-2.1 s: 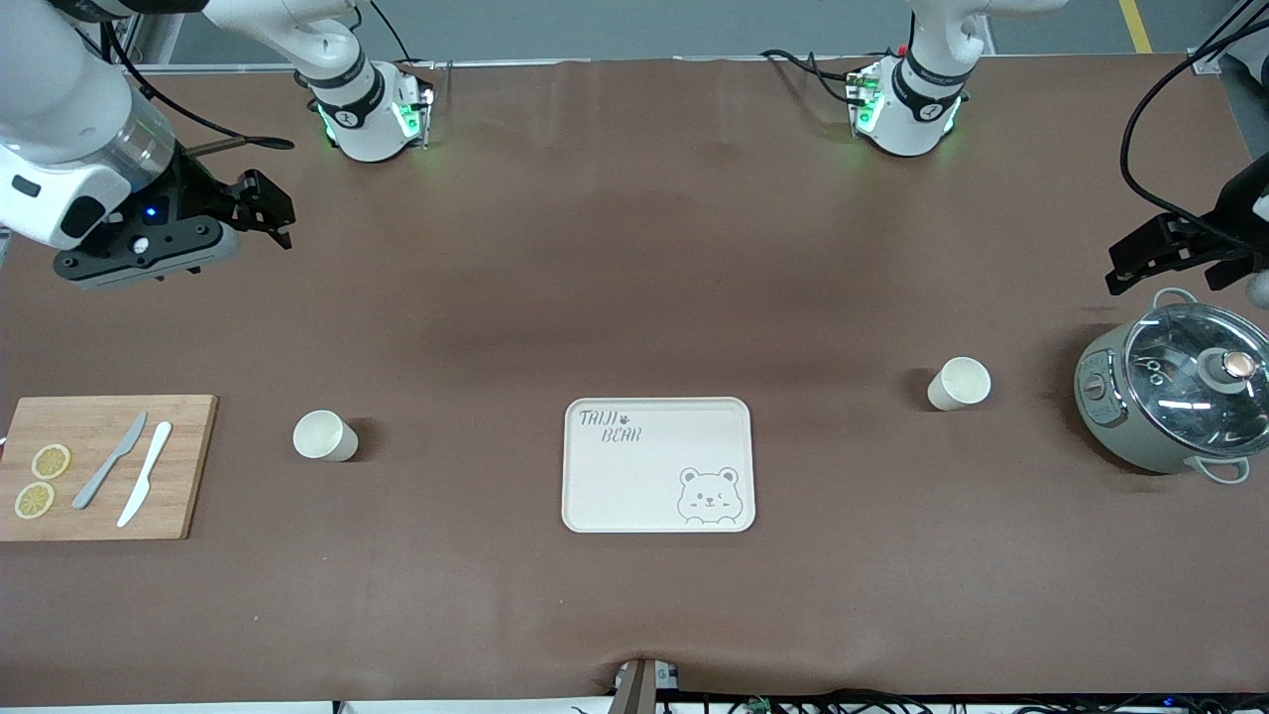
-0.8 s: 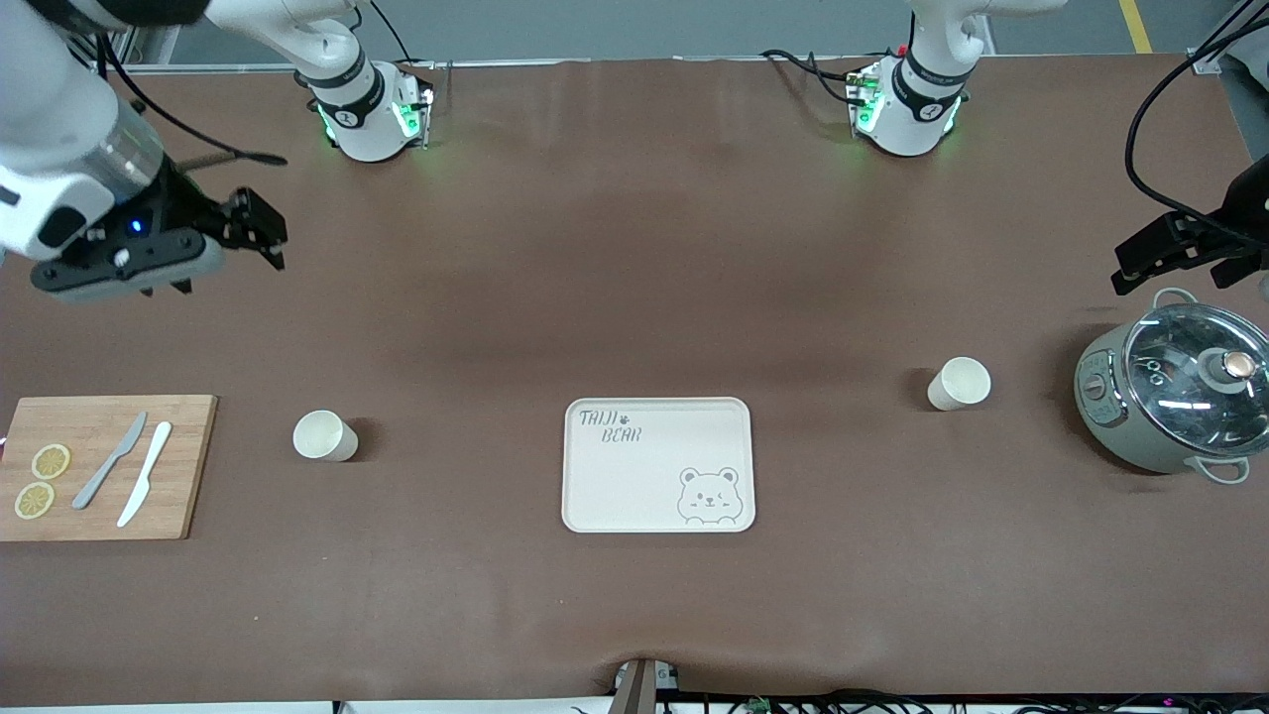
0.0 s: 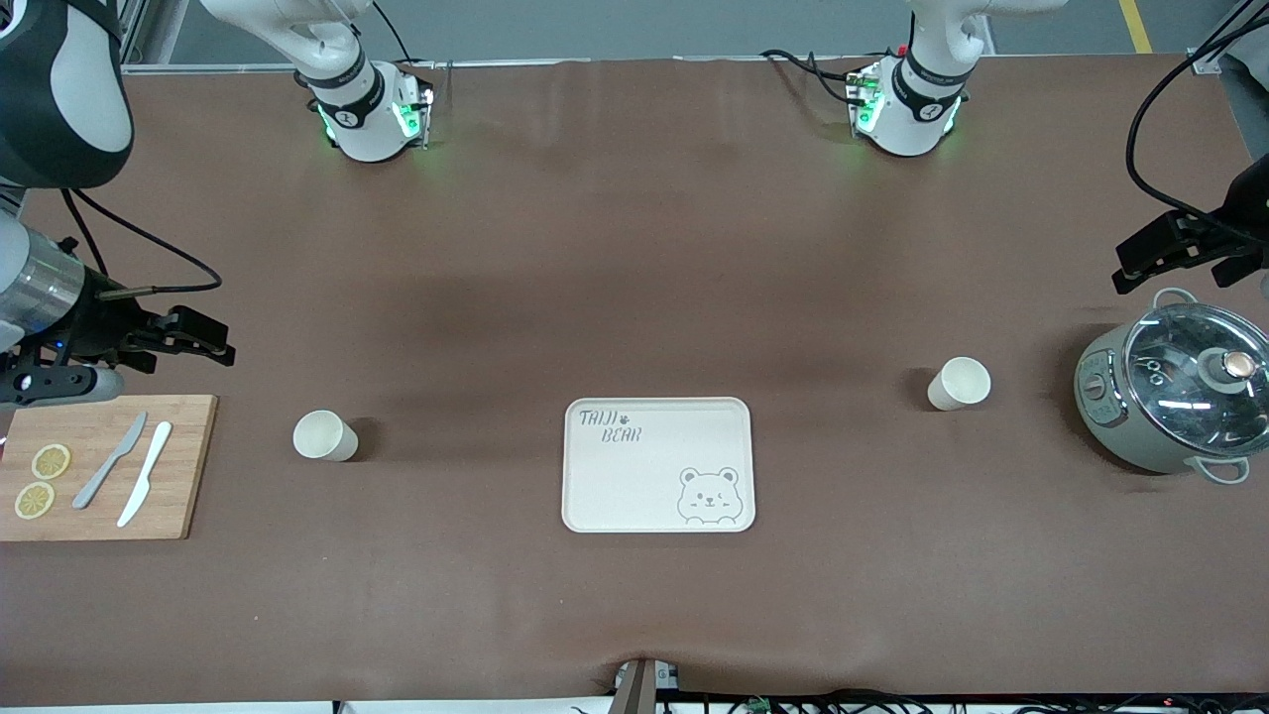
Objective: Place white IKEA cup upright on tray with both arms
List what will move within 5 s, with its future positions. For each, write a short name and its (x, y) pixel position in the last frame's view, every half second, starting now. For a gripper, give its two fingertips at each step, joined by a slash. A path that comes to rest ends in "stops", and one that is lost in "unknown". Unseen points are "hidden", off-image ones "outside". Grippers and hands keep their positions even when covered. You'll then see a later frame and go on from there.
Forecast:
robot's left gripper: (1120, 287)/(1212, 280) (1121, 285)/(1213, 279) (1121, 285)/(1213, 279) (1121, 285)/(1213, 279) (1119, 285)/(1211, 279) (1117, 296)/(1210, 291) (1103, 306)/(1192, 300) (1084, 283)/(1173, 279) (1047, 258)/(1129, 249) (1056, 319)/(1130, 304) (1108, 325)/(1182, 304)

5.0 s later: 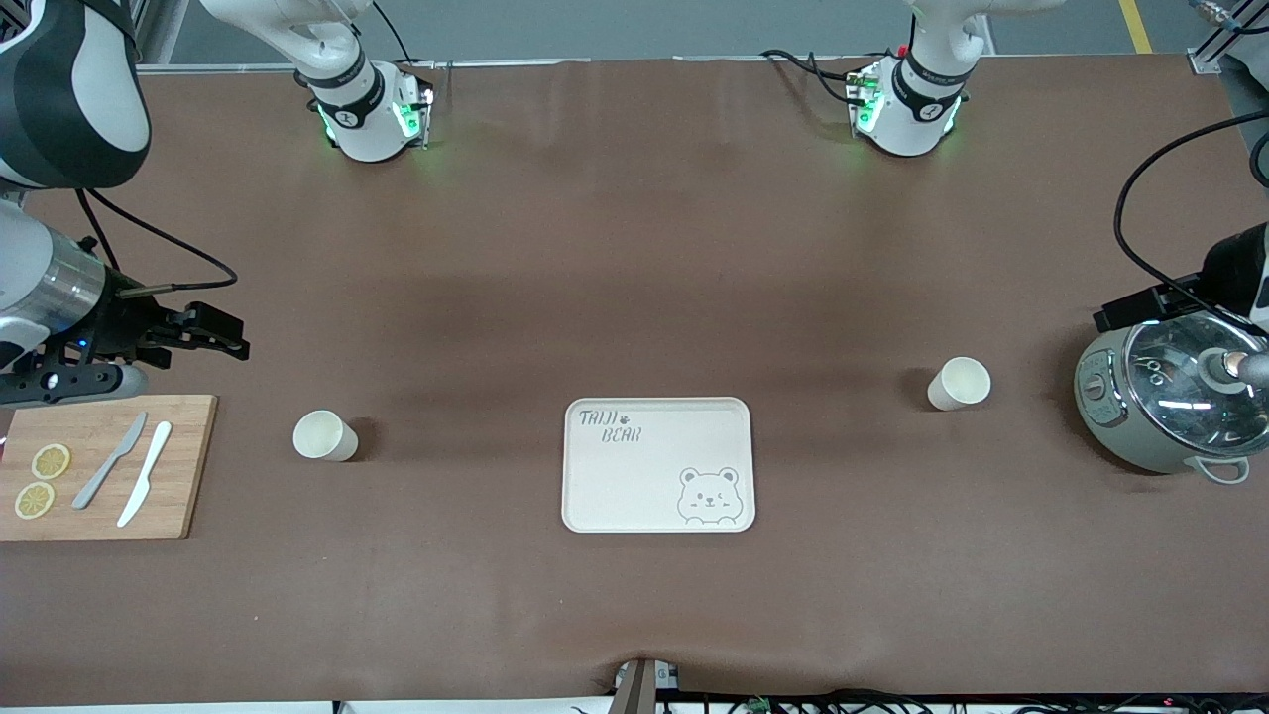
robot's right gripper: (173, 361)/(245, 352) (173, 361)/(245, 353) (171, 362)/(244, 353) (185, 354)/(260, 346) (158, 351)/(236, 345) (122, 352)/(204, 350) (102, 359)/(186, 357) (164, 355)/(248, 347) (167, 366)/(255, 357) (165, 368)/(253, 358) (156, 368)/(244, 360)

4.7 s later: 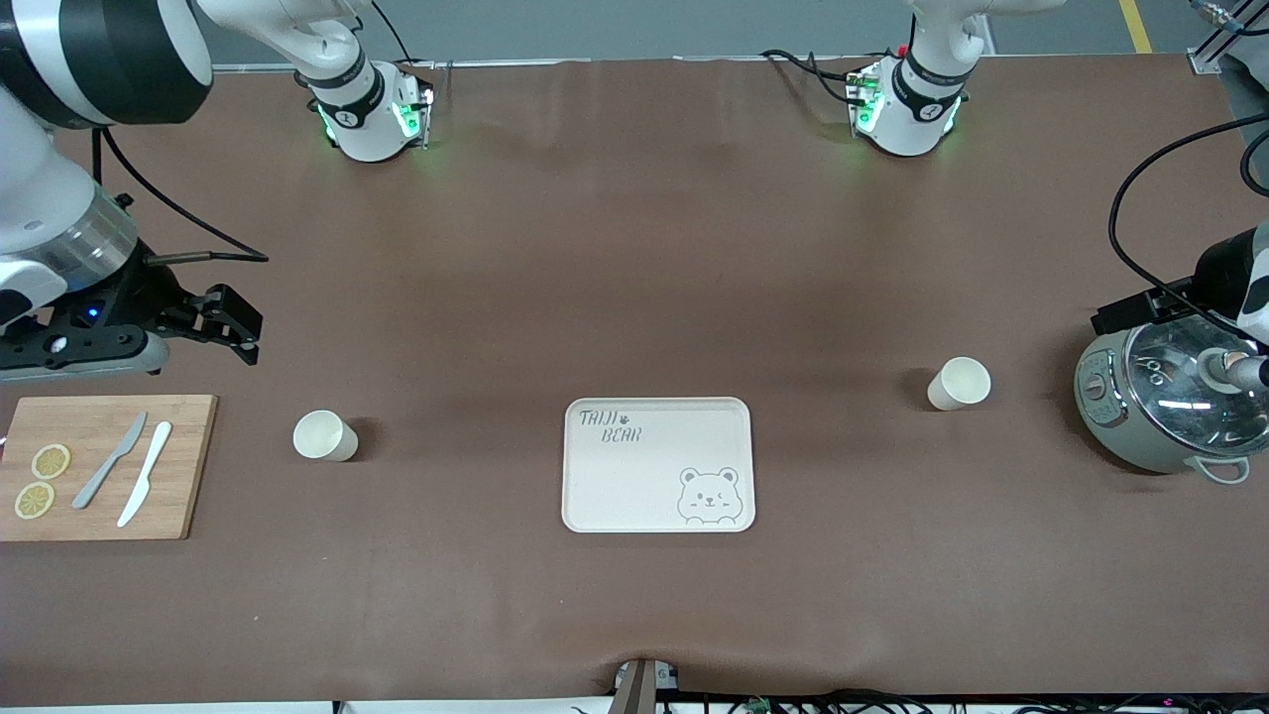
robot's left gripper: (1098, 326)/(1173, 306) (1094, 328)/(1171, 308) (1111, 342)/(1188, 322) (1134, 350)/(1210, 328) (1137, 353)/(1215, 334) (1098, 357)/(1173, 349) (1026, 380)/(1091, 374) (985, 385)/(1042, 378) (970, 385)/(1022, 378) (973, 384)/(1023, 377) (978, 382)/(1003, 379)
robot's right gripper: (164, 368)/(252, 358) (151, 369)/(240, 361) (164, 378)/(249, 371) (177, 382)/(260, 375) (178, 387)/(258, 376) (256, 459)/(323, 449) (260, 469)/(325, 453) (264, 488)/(324, 471) (283, 468)/(340, 451) (282, 450)/(339, 432) (302, 447)/(358, 428)

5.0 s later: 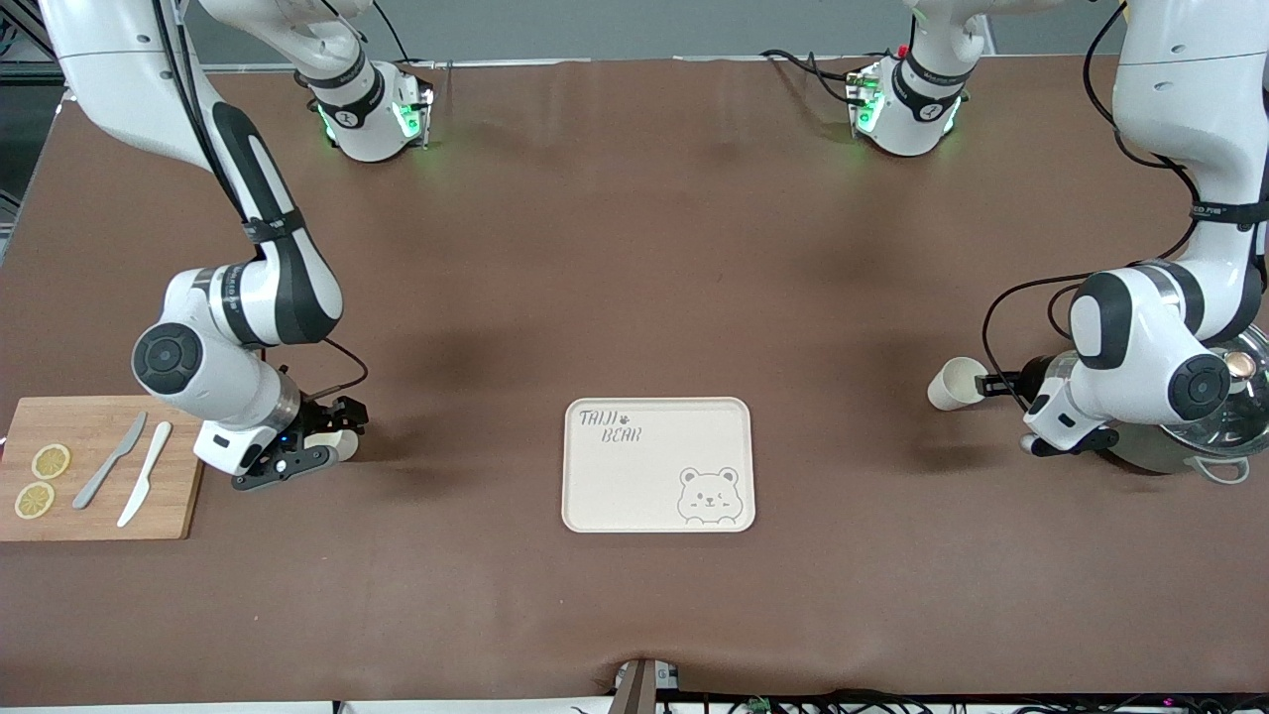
white cup: (325, 436) (327, 438) (329, 440) (331, 442) (331, 445) (336, 448) (343, 450) (446, 417) (536, 406) (588, 420) (601, 430)
white cup: (960, 383) (962, 386) (964, 389) (972, 396) (944, 400) (881, 411) (813, 426) (774, 444) (743, 455) (720, 449) (714, 437)
robot's left gripper: (979, 382)/(1003, 379) (986, 382)/(992, 381) (988, 383)/(990, 383) (1002, 392)/(1004, 392) (975, 392)/(977, 392) (897, 402)/(898, 401) (833, 413)/(835, 412) (790, 430)/(791, 429) (757, 444)/(758, 443) (730, 437)/(731, 436) (727, 420)/(728, 419)
robot's right gripper: (303, 447)/(358, 428) (316, 448)/(369, 430) (324, 450)/(376, 433) (338, 448)/(367, 438) (349, 445)/(351, 444) (349, 446)/(351, 445) (355, 443)/(357, 443) (458, 418)/(460, 418) (550, 403)/(552, 404) (606, 422)/(608, 423) (606, 436)/(608, 437)

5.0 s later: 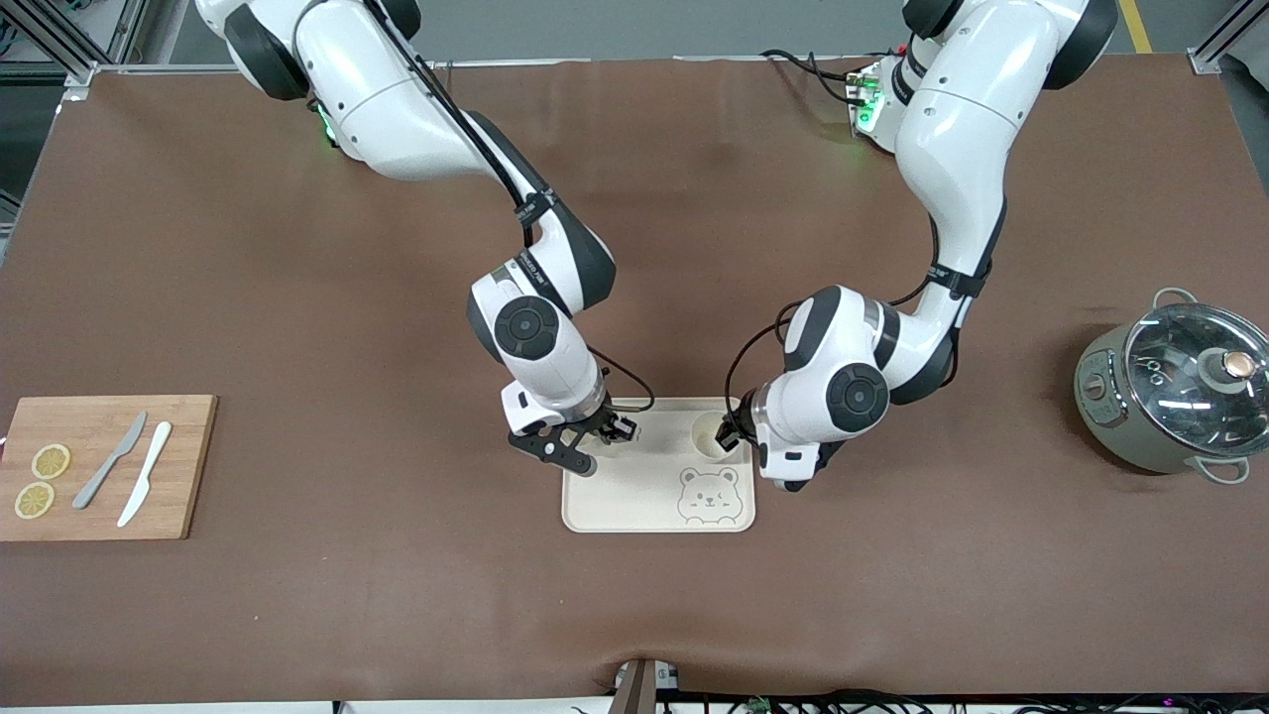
robot's left gripper: (727, 420)/(728, 419) (720, 422)/(733, 410) (714, 442)/(752, 406) (755, 466)/(796, 429) (817, 476)/(864, 446) (912, 471)/(968, 451) (1014, 431)/(1081, 420) (1122, 383)/(1199, 371) (1148, 329)/(1232, 317) (1152, 298)/(1241, 288) (1163, 283)/(1256, 272)
robot's right gripper: (606, 436)/(608, 437) (613, 438)/(615, 439) (609, 439)/(616, 442) (591, 433)/(634, 449) (586, 417)/(638, 437) (460, 372)/(526, 386) (248, 425)/(322, 407) (215, 463)/(292, 432) (261, 443)/(338, 427) (226, 393)/(306, 378) (75, 239)/(163, 233)

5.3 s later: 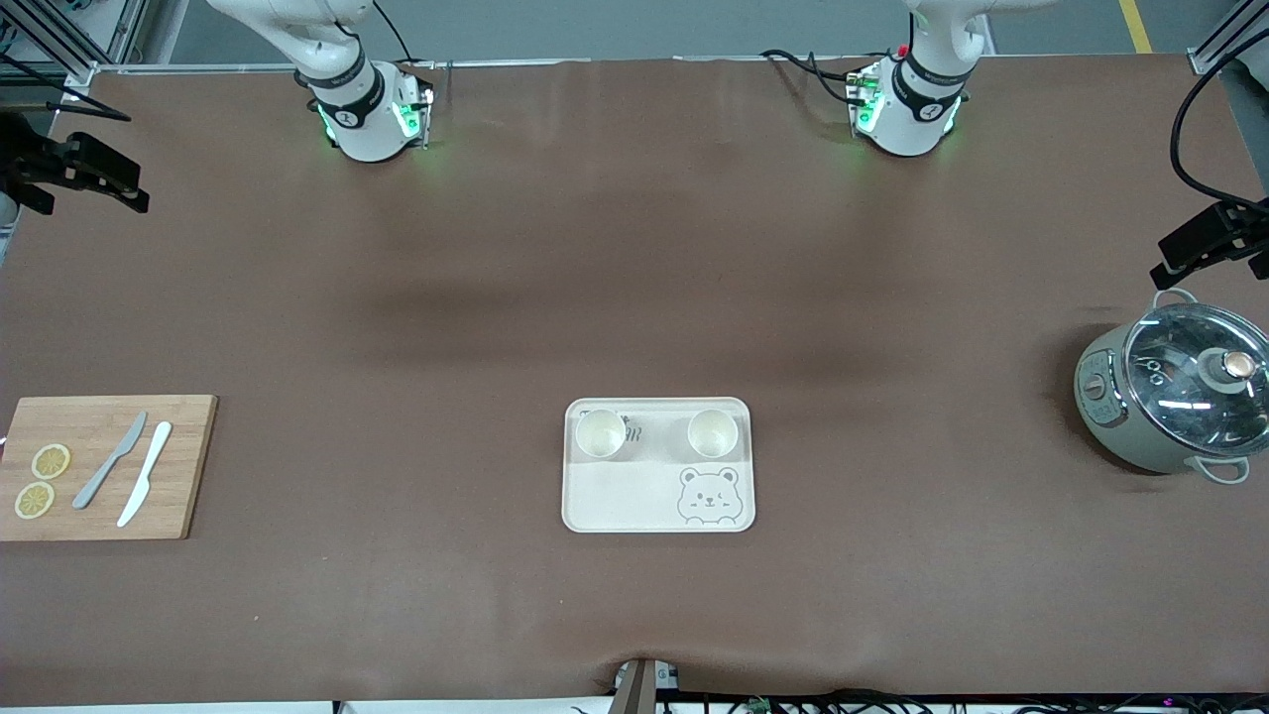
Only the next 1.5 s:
robot's right gripper: (58, 208)/(145, 206) (61, 228)/(145, 224) (90, 235)/(172, 229) (71, 232)/(153, 229)

